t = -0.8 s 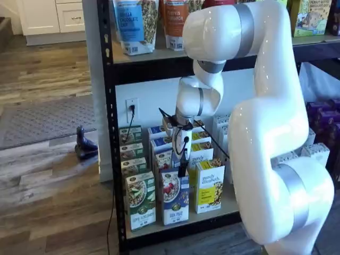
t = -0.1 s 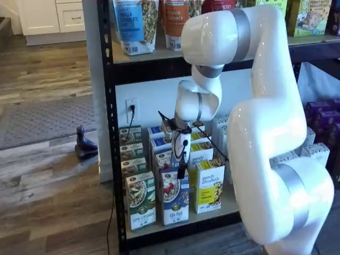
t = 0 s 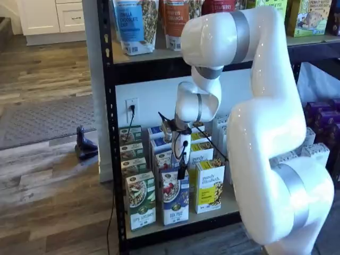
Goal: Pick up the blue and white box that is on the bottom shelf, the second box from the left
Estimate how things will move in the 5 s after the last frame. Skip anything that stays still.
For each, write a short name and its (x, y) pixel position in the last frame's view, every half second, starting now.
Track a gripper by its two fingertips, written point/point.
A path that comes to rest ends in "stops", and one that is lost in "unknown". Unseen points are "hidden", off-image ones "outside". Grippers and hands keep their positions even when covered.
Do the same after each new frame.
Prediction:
robot gripper: (181, 179)/(176, 167) (181, 181)/(176, 168) (180, 181)/(175, 169) (179, 182)/(174, 170) (178, 184)/(174, 172) (177, 186)/(173, 175) (178, 190)/(173, 179) (178, 193)/(174, 183) (178, 193)/(175, 186) stops

